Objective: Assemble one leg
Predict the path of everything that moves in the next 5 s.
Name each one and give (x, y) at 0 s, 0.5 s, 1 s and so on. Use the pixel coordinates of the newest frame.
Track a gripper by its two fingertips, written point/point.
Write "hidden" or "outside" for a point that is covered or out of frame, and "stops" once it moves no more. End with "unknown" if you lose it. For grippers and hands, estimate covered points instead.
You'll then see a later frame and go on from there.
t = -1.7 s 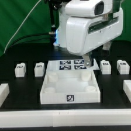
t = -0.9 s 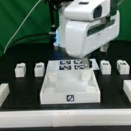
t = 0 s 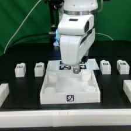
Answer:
white square tabletop: (70, 87) (70, 87) (70, 87) (70, 87) (70, 87) (70, 87) (71, 86) (72, 86) (77, 88) (90, 91) (99, 95)
gripper: (78, 72)/(84, 63) (78, 73)/(80, 64) (74, 71)/(76, 62) (77, 72)/(74, 63) (74, 77)/(71, 68) (75, 78)/(73, 70) (74, 75)/(73, 74) (74, 75)/(73, 74) (79, 77)/(79, 76) (91, 80)/(91, 78) (100, 82)/(99, 81)

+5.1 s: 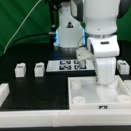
white square tabletop: (100, 95) (100, 96) (101, 97) (101, 98) stops
gripper: (100, 82)/(100, 81) (102, 85)/(102, 84) (104, 87)/(102, 81) (105, 89)/(102, 78) (101, 81)/(99, 71) (97, 71)/(96, 62) (92, 71)/(100, 63) (93, 68)/(111, 64) (107, 65)/(126, 63) (117, 63)/outside (114, 62)/outside

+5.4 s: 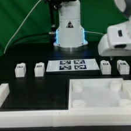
white table leg with tags: (123, 67) (123, 67) (123, 67) (123, 67) (124, 67) (124, 67) (124, 66) (120, 54) (117, 46) (118, 48) (121, 50)
gripper: (115, 59)/outside (116, 61)/outside (117, 65)/outside (117, 68)/outside (118, 69)/outside (122, 69)/(130, 68) (122, 68)/(130, 68) (118, 54)/(127, 55) (112, 46)/(121, 46) (115, 48)/(125, 47) (116, 47)/(126, 46)

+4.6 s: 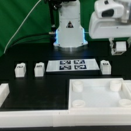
white table leg with tags: (119, 48) (121, 51) (118, 53) (118, 58) (118, 62) (118, 67) (123, 73) (125, 77) (126, 79) (127, 82) (129, 85)
gripper: (115, 46)/(124, 46) (117, 48)/(127, 46) (114, 50)/(124, 49) (112, 56)/(123, 53) (112, 58)/(123, 57) (110, 61)/(122, 60) (121, 66)/outside (120, 68)/outside (121, 75)/outside (126, 77)/outside (124, 78)/outside

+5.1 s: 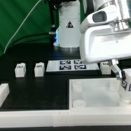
white table leg with tags: (129, 86) (128, 88) (128, 89) (126, 89) stops
gripper: (124, 79)/outside (124, 82)/outside (122, 83)/outside (115, 83)/outside (109, 77)/outside (108, 75)/outside (116, 75)/outside (104, 79)/(130, 72) (104, 80)/outside (108, 84)/outside (111, 86)/outside

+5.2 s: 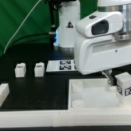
gripper: (114, 85)/outside (118, 84)/(130, 81) (117, 82)/(130, 82) (117, 81)/(128, 84) (120, 78)/(125, 83) (119, 76)/(127, 85) (115, 76)/outside (110, 79)/outside (108, 82)/outside (113, 82)/(130, 80) (116, 82)/(129, 80)

